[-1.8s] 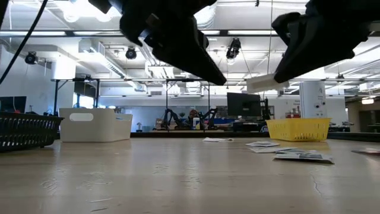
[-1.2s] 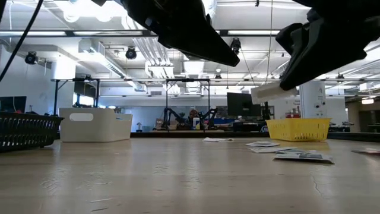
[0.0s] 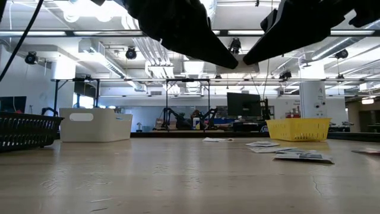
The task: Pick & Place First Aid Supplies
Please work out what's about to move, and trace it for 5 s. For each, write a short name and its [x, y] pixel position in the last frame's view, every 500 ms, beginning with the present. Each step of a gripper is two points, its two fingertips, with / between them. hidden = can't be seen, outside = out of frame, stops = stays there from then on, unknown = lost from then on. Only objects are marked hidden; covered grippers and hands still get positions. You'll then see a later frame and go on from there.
white wrapped bandage: [237, 64] [236, 63] [221, 76] [177, 81] [120, 77] [69, 73] [27, 83] [6, 104] hidden hidden hidden
robot's left gripper: [233, 63]/[233, 63] [233, 63]/[233, 63] [226, 72]/[226, 72] [175, 82]/[175, 82] [119, 74]/[119, 74] [66, 71]/[66, 71] [21, 80]/[21, 80] [2, 99]/[2, 99] [0, 117]/[0, 118] [1, 108]/outside [12, 85]/[12, 89]
robot's right gripper: [246, 63]/[246, 63] [245, 61]/[245, 61] [246, 61]/[245, 62] [254, 63]/[250, 64] [261, 74]/[258, 75] [261, 74]/[258, 75] [261, 74]/[258, 75] [263, 79]/[261, 79] stops

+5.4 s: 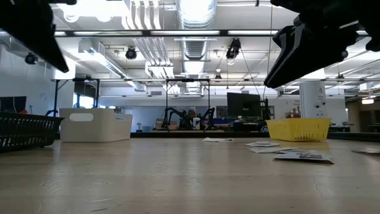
square white wipe packet: [262, 144] [262, 144] [262, 144] [262, 144] [262, 144] [262, 144] [262, 144] [248, 145] [236, 147] stops
robot's left gripper: [67, 70]/[68, 68] [132, 43]/[133, 37] [171, 61]/[174, 55] [199, 79]/[203, 76] [242, 88]/[247, 87] [219, 113]/[223, 117] [193, 116]/[195, 121] [172, 123]/[171, 127] [172, 125]/[170, 128] [195, 114]/[193, 115] [217, 100]/[218, 101]
robot's right gripper: [270, 86]/[267, 85] [276, 88]/[273, 87] [274, 97]/[272, 96] [270, 103]/[269, 102] [266, 117]/[267, 116] [272, 126]/[273, 125] [268, 137]/[270, 137] [256, 146]/[259, 145] [244, 144]/[246, 145] [255, 117]/[256, 119] [285, 97]/[284, 98]

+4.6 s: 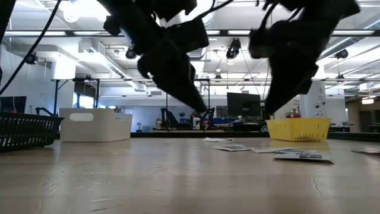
square white wipe packet: [233, 147] [233, 147] [233, 147] [233, 147] [234, 147] [232, 146] [231, 146] [233, 146] [232, 144] [236, 141] [246, 111]
robot's left gripper: [202, 109]/[201, 110] [217, 101]/[218, 101] [225, 95]/[225, 95] [225, 119]/[225, 119] [221, 141]/[221, 141] [216, 145]/[216, 145] [213, 151]/[213, 151] [216, 151]/[216, 151] [217, 149]/[217, 149] [224, 142]/[224, 142] [226, 117]/[226, 117]
robot's right gripper: [266, 112]/[267, 113] [287, 98]/[285, 99] [274, 111]/[269, 109] [281, 97]/[276, 94] [281, 103]/[276, 100] [277, 127]/[268, 121] [264, 142]/[253, 131] [254, 142]/[245, 132] [248, 144]/[242, 137] [244, 138]/[244, 138] [250, 125]/[249, 125]

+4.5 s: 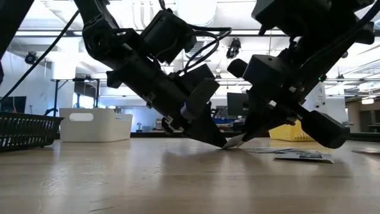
square white wipe packet: [236, 141] [246, 111] [257, 81] [268, 52] [271, 65] [261, 74] [242, 72] [240, 72] [240, 72] [222, 80] [169, 70]
robot's left gripper: [224, 142]/[224, 142] [226, 117]/[226, 117] [213, 96]/[213, 96] [216, 89]/[216, 89] [222, 82]/[222, 82] [229, 71]/[231, 67] [230, 70]/[232, 65] [230, 70]/[232, 66] [231, 68]/[231, 68] [218, 78]/[218, 78] [164, 66]/[164, 66]
robot's right gripper: [244, 138]/[244, 138] [250, 125]/[249, 125] [266, 90]/[266, 90] [279, 54]/[279, 54] [284, 61]/[284, 61] [275, 75]/[275, 75] [253, 73]/[253, 73] [251, 71]/[251, 71] [251, 71]/[251, 71] [260, 76]/[258, 79] [283, 82]/[280, 86]

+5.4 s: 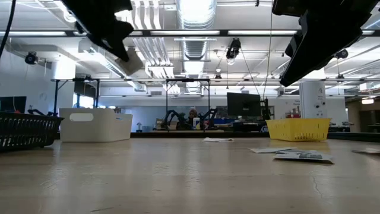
square white wipe packet: [129, 62] [107, 85] [97, 98] [93, 106] hidden hidden hidden hidden hidden hidden hidden
robot's left gripper: [129, 59]/[129, 59] [107, 84]/[107, 84] [98, 96]/[98, 96] [92, 104]/[92, 104] [92, 104]/[93, 104] [98, 95]/[104, 98] [138, 74]/[143, 74] [182, 68]/[185, 66] [212, 80]/[214, 78] [237, 85]/[237, 85] [253, 99]/[253, 99]
robot's right gripper: [288, 80]/[285, 84] [288, 81]/[286, 83] [288, 83]/[287, 84] [288, 83]/[287, 84] [288, 83]/[287, 84] [288, 83]/[287, 84] [297, 81]/[295, 83] [309, 94]/[306, 96] [308, 95]/[306, 96] [308, 94]/[305, 95] [301, 90]/[299, 91]

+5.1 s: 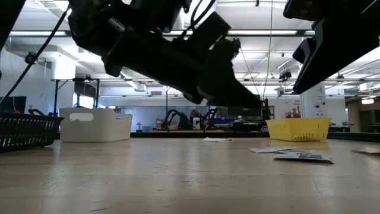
square white wipe packet: [273, 149] [273, 149] [273, 149] [273, 149] [273, 149] [273, 149] [273, 149] [273, 149] [274, 149] [279, 146] [287, 118]
printed white sachet: [295, 152] [295, 152] [295, 152] [295, 152] [295, 152] [295, 152] [293, 152] [289, 152] [289, 152] [290, 151] [284, 150]
robot's left gripper: [257, 102]/[257, 102] [275, 114]/[275, 114] [269, 130]/[269, 130] [258, 146]/[258, 146] [256, 150]/[256, 150] [258, 152]/[258, 152] [257, 155]/[257, 155] [259, 156]/[259, 156] [266, 152]/[266, 152] [266, 116]/[266, 116] [252, 89]/[252, 89]
robot's right gripper: [301, 90]/[298, 91] [300, 89]/[298, 90] [300, 89]/[298, 90] [300, 89]/[298, 91] [309, 104]/[303, 102] [297, 136]/[291, 133] [301, 151]/[288, 141] [291, 147]/[283, 140] [287, 143]/[287, 143] [292, 143]/[292, 143] [302, 114]/[301, 114]

